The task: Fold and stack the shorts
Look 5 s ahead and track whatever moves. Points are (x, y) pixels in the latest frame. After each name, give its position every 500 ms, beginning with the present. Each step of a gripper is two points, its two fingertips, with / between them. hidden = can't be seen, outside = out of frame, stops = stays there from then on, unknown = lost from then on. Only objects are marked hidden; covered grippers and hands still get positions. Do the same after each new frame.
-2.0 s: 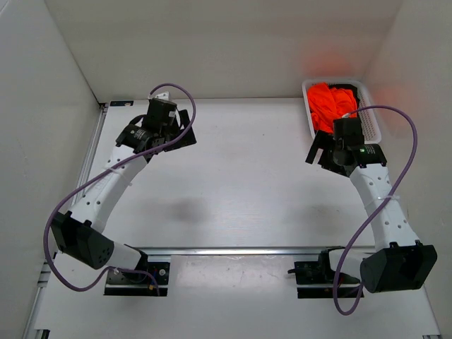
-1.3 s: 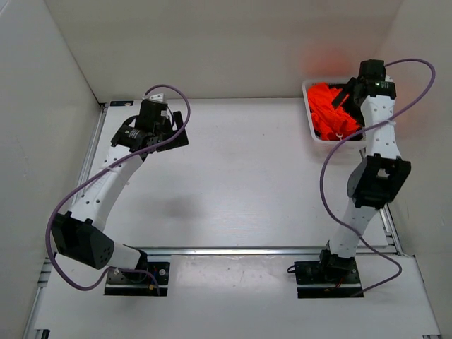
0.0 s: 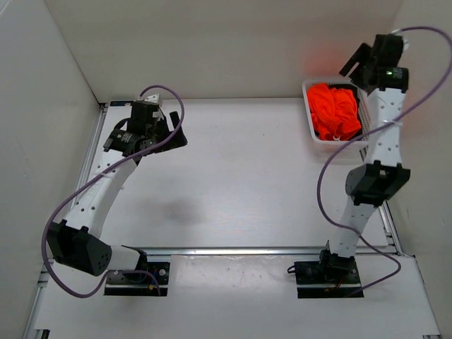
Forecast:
orange shorts: (333, 112) (333, 112) (332, 112) (312, 89) (233, 196) (221, 215) (221, 215) (223, 201) (227, 135) (226, 160) (225, 165)
robot's left gripper: (163, 146)/(186, 140) (170, 157)/(192, 152) (171, 156)/(192, 151) (159, 155)/(180, 147) (142, 149)/(163, 138) (159, 201)/(171, 194) (171, 242)/(186, 232) (177, 225)/(177, 225) (148, 103)/(148, 103) (156, 178)/(165, 171) (156, 196)/(165, 189)
robot's right gripper: (345, 73)/(364, 86) (329, 118)/(350, 127) (331, 124)/(331, 124) (320, 44)/(322, 44) (267, 161)/(276, 160) (287, 185)/(293, 187) (262, 189)/(275, 195) (261, 177)/(261, 177) (267, 89)/(267, 89) (273, 176)/(288, 178) (284, 189)/(292, 195)

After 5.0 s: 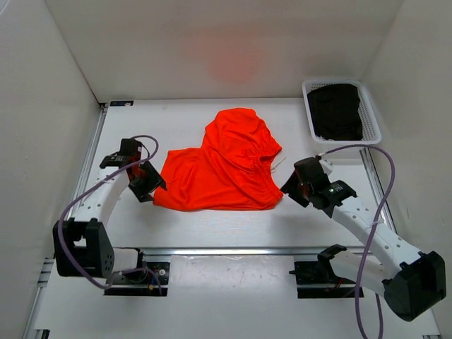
orange shorts: (225, 165) (225, 165) (223, 159) (210, 129) (222, 154) (222, 169) (222, 183) (222, 192) (223, 192) (223, 191) (223, 174)
robot's left gripper: (154, 199)/(166, 189) (156, 212)/(171, 198) (162, 198)/(162, 198) (127, 112)/(127, 112) (92, 101)/(92, 101) (89, 82)/(89, 82) (139, 131)/(152, 119) (146, 143)/(156, 137) (153, 164)/(157, 162) (157, 183)/(159, 182) (152, 158)/(152, 158)
robot's right gripper: (282, 189)/(293, 196) (270, 197)/(283, 205) (274, 190)/(274, 190) (283, 124)/(284, 124) (315, 107)/(315, 107) (322, 111)/(322, 111) (260, 124)/(279, 128) (265, 134)/(274, 136) (250, 141)/(266, 141) (253, 140)/(256, 140) (263, 128)/(264, 128)

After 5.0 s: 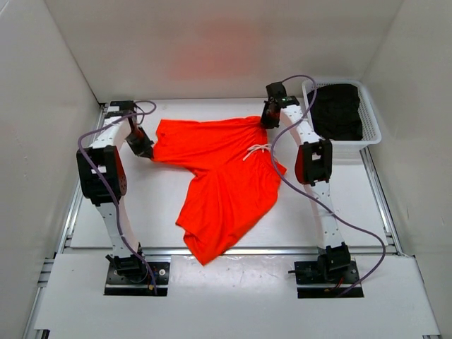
orange shorts: (223, 174) (218, 168) (218, 168) (218, 168) (214, 168) (211, 167) (210, 167) (211, 166) (211, 162) stops
robot's left gripper: (152, 158)/(152, 158) (143, 169)/(159, 158) (152, 179)/(155, 177) (168, 202)/(172, 200) (160, 183)/(160, 183) (143, 177)/(151, 172) (163, 224)/(174, 215) (177, 236)/(189, 230) (178, 205)/(178, 205) (175, 203)/(175, 203) (173, 204)/(173, 204)
robot's right gripper: (263, 128)/(264, 128) (252, 123)/(267, 128) (273, 100)/(281, 102) (271, 183)/(285, 189) (269, 179)/(282, 187) (269, 174)/(275, 178) (267, 174)/(275, 178) (267, 175)/(276, 180) (268, 175)/(276, 179) (269, 180)/(277, 185) (275, 179)/(279, 182)

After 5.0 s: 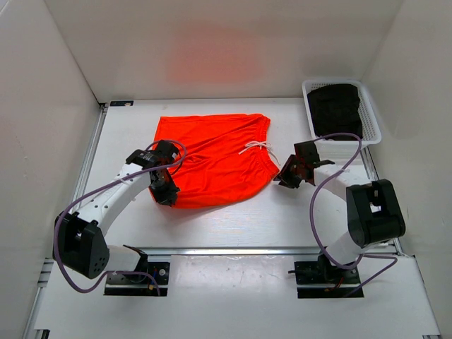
orange shorts: (212, 160) (212, 160) (210, 156) (218, 157) (214, 151) (218, 146) (224, 143) (226, 142) (226, 142) (226, 139) (226, 137)
robot's left gripper: (173, 204)/(173, 204) (172, 204)/(172, 204) (171, 203)/(171, 203) (165, 192)/(165, 192) (161, 137)/(161, 137) (170, 121)/(170, 121) (179, 117)/(192, 106) (164, 136)/(181, 125) (165, 168)/(181, 158) (173, 159)/(173, 159) (159, 125)/(159, 125)
robot's right gripper: (275, 179)/(279, 182) (264, 178)/(269, 182) (268, 173)/(268, 173) (284, 181)/(284, 181) (282, 151)/(282, 151) (281, 139)/(281, 139) (275, 119)/(291, 127) (277, 139)/(294, 149) (271, 149)/(285, 160) (274, 153)/(274, 153) (275, 125)/(276, 126)

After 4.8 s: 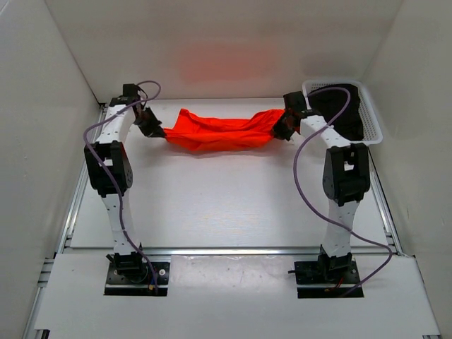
orange shorts: (225, 132) (226, 144) (218, 173) (217, 176) (218, 176) (218, 176) (219, 176) (222, 176) (234, 175) (230, 172) (216, 178)
robot's left gripper: (165, 136)/(165, 136) (159, 139)/(159, 139) (146, 185)/(161, 174) (153, 171)/(162, 165) (157, 172)/(167, 167) (162, 173)/(172, 168) (164, 172)/(174, 167) (165, 174)/(175, 169) (164, 177)/(173, 173) (175, 176)/(176, 175) (180, 176)/(181, 176)
robot's right gripper: (273, 135)/(274, 136) (276, 144)/(277, 145) (279, 182)/(293, 188) (276, 170)/(276, 170) (280, 143)/(296, 152) (282, 188)/(294, 205) (279, 180)/(287, 194) (286, 184)/(288, 186) (300, 166)/(302, 168) (269, 141)/(273, 142) (219, 152)/(222, 151)

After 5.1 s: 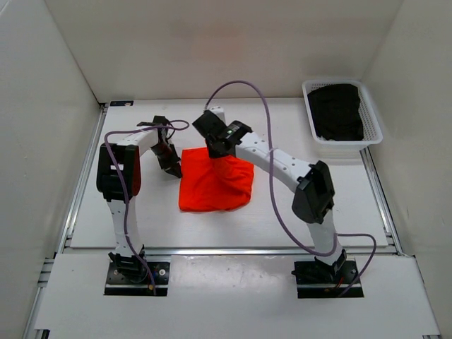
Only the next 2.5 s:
orange shorts: (215, 179) (211, 179) (209, 179) (209, 179) (206, 181) (205, 182)
robot's left gripper: (181, 176)/(181, 176) (177, 178)/(186, 173) (147, 169)/(163, 160) (188, 163)/(200, 162) (174, 169)/(191, 164) (161, 181)/(177, 174)
robot's right gripper: (217, 152)/(220, 152) (202, 161)/(206, 160) (216, 170)/(230, 167) (258, 178)/(270, 180) (243, 183)/(261, 185) (232, 184)/(250, 186)

